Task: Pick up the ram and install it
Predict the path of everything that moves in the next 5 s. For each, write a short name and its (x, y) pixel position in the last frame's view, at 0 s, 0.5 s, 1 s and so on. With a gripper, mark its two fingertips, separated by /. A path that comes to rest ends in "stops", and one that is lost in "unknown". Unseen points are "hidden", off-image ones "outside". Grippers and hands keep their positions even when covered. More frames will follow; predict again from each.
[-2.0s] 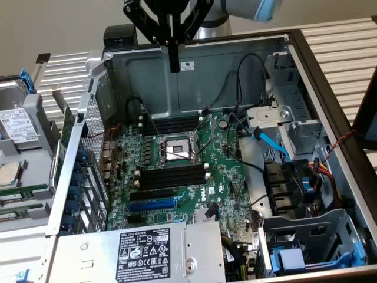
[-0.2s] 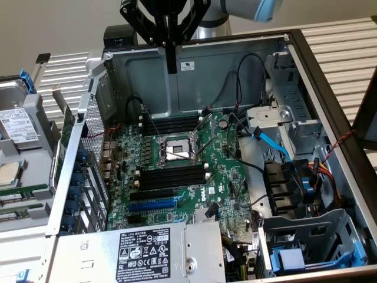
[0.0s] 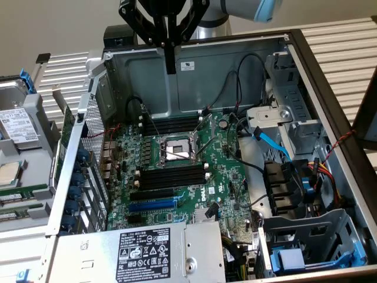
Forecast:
black two-finger robot gripper: (169, 74)/(174, 73) (165, 76)/(170, 75) (160, 78)/(164, 78) (154, 81)/(158, 81) (141, 84)/(146, 84) (129, 87)/(133, 86) (120, 88)/(125, 87) (113, 89)/(118, 88) (109, 89)/(113, 89) (105, 90)/(110, 90) (92, 93)/(96, 92)

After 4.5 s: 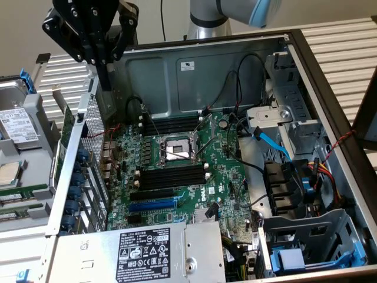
black two-finger robot gripper: (105, 90)/(110, 90) (92, 93)/(96, 92) (78, 95)/(83, 94) (64, 99)/(69, 98) (50, 103)/(55, 102) (37, 109)/(42, 108) (25, 114)/(29, 113) (12, 120)/(16, 119) (2, 121)/(7, 120) outside outside

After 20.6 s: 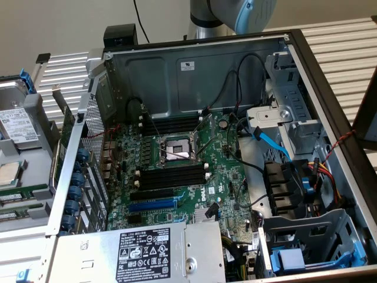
black two-finger robot gripper: outside outside outside outside (1, 171)/(6, 150) (2, 175)/(7, 154) (2, 180)/(7, 159) (3, 186)/(8, 164) (3, 191)/(9, 169) (4, 197)/(10, 175) (5, 202)/(11, 180)

